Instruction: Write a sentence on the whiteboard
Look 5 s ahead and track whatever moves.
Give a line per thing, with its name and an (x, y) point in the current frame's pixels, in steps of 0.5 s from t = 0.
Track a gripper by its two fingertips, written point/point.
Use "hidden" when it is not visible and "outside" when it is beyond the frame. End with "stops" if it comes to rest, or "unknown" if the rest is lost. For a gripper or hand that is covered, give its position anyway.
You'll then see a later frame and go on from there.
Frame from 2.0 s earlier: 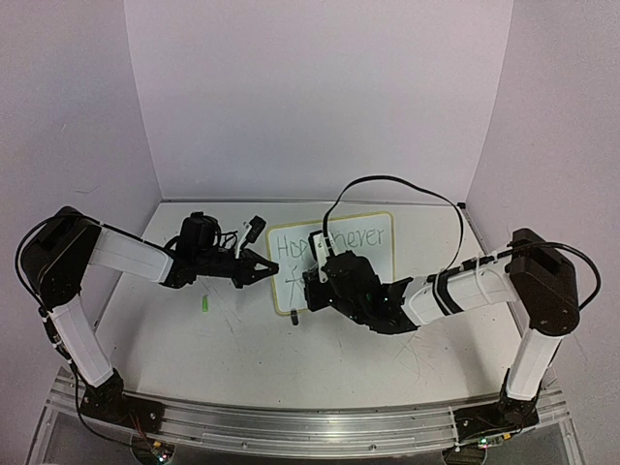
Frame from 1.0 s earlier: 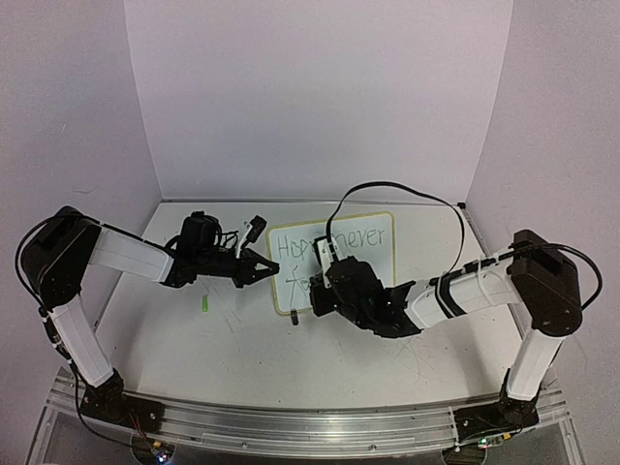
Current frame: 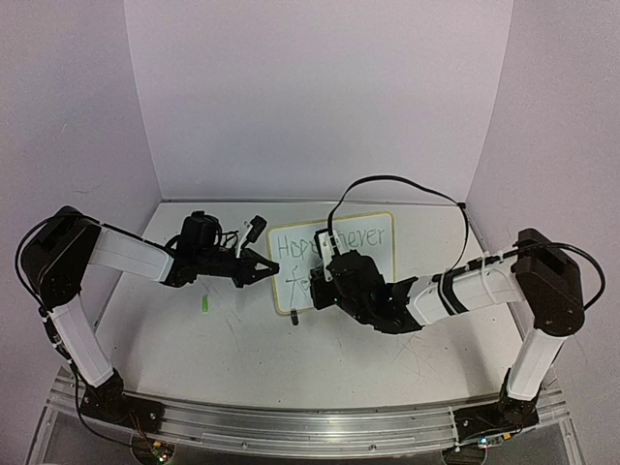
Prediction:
whiteboard marker: (319, 268) (321, 272) (325, 271) (331, 266) (329, 269) (329, 267) (330, 265) (333, 267) (333, 269) (325, 270) (325, 273)
right gripper: (310, 272)/(313, 268) (312, 276)/(315, 272) (315, 276)/(318, 272) (320, 272)/(323, 268) (319, 275)/(322, 271) (320, 273)/(323, 269) (320, 269)/(323, 266) (324, 271)/(327, 267) (324, 272)/(327, 269) (316, 274)/(319, 270) (316, 277)/(319, 273)

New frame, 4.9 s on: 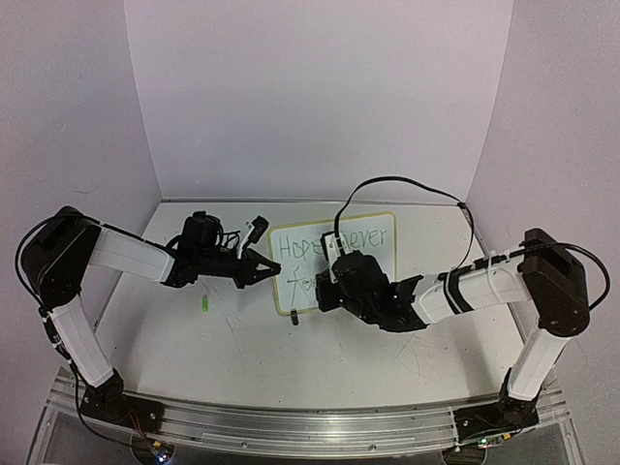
whiteboard marker: (325, 272) (327, 276) (327, 273) (331, 258) (333, 258) (337, 267) (341, 270) (354, 261) (346, 267) stops
right gripper: (315, 276)/(318, 272) (319, 280)/(322, 276) (320, 277)/(323, 273) (324, 262)/(326, 258) (324, 262)/(327, 258) (328, 271)/(331, 267) (332, 274)/(335, 270) (342, 266)/(345, 262) (335, 272)/(338, 268) stops

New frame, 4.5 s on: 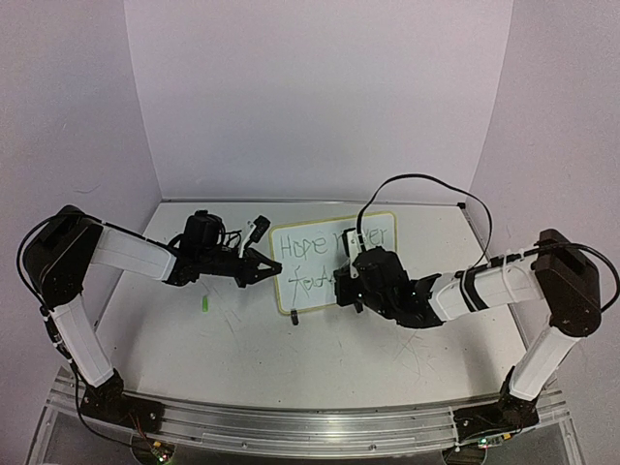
whiteboard marker: (344, 268) (346, 266) (347, 264) (346, 266) (347, 267) (355, 262) (362, 259) (361, 261) (358, 262) stops
right gripper: (333, 273)/(336, 269) (335, 271)/(338, 267) (337, 268)/(339, 264) (335, 270)/(338, 266) (336, 271)/(339, 267) (343, 266)/(346, 263) (349, 264)/(352, 260) (349, 265)/(352, 261) (347, 265)/(350, 261) stops

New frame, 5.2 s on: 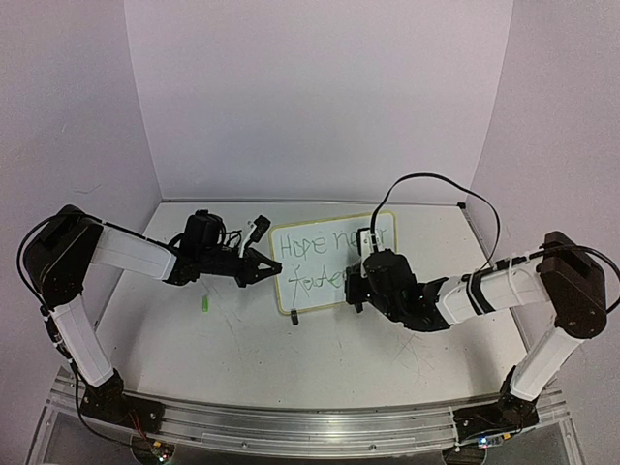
whiteboard marker: (356, 267) (362, 274) (354, 282) (362, 273) (372, 268) (377, 263) (398, 240) (411, 241) (409, 244) (411, 235) (409, 234)
left gripper: (282, 270)/(282, 265) (282, 270)/(282, 265) (282, 270)/(282, 265) (282, 270)/(282, 265) (282, 270)/(282, 265) (282, 270)/(282, 265) (280, 269)/(280, 264) (254, 269)/(255, 263) (213, 279)/(210, 272) (208, 303)/(200, 303) (209, 305)/(201, 304)
right gripper: (346, 270)/(349, 266) (352, 278)/(355, 274) (346, 285)/(349, 281) (351, 278)/(354, 274) (360, 273)/(363, 269) (365, 267)/(368, 263) (385, 245)/(388, 240) (399, 245)/(402, 240) (398, 249)/(401, 244) (399, 240)/(402, 235) (397, 240)/(400, 235)

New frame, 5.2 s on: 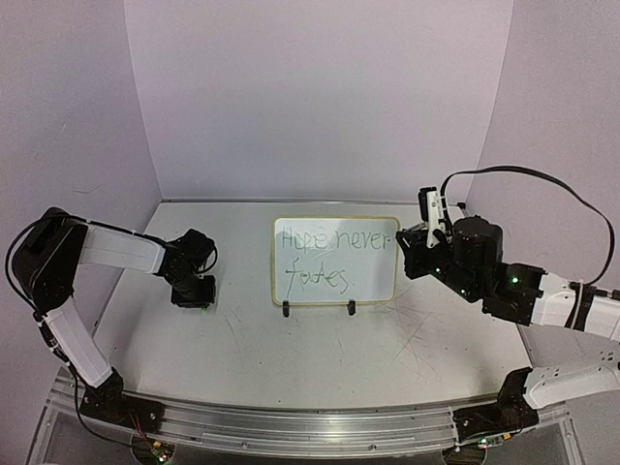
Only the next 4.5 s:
whiteboard marker: (407, 231) (380, 217) (333, 234) (314, 243) (306, 246) (303, 251) (298, 255) (294, 257) (285, 262) (287, 272)
green marker cap: (204, 304) (252, 285) (282, 276) (281, 277) (281, 277) (281, 278) (279, 278) (276, 277) (269, 283) (271, 291)
left gripper: (207, 305)/(201, 304) (255, 289)/(252, 285) (286, 281)/(284, 275) (285, 282)/(283, 276) (285, 282)/(283, 276) (285, 283)/(283, 277) (283, 282)/(280, 277) (279, 281)/(276, 277) (273, 287)/(270, 281) (276, 296)/(273, 291)
right gripper: (395, 236)/(398, 232) (367, 224)/(370, 219) (321, 245)/(324, 240) (300, 255)/(302, 250) (293, 259)/(295, 254) (290, 264)/(292, 259) (285, 268)/(287, 263) (280, 270)/(282, 265) (271, 277)/(273, 271) (273, 288)/(275, 283)

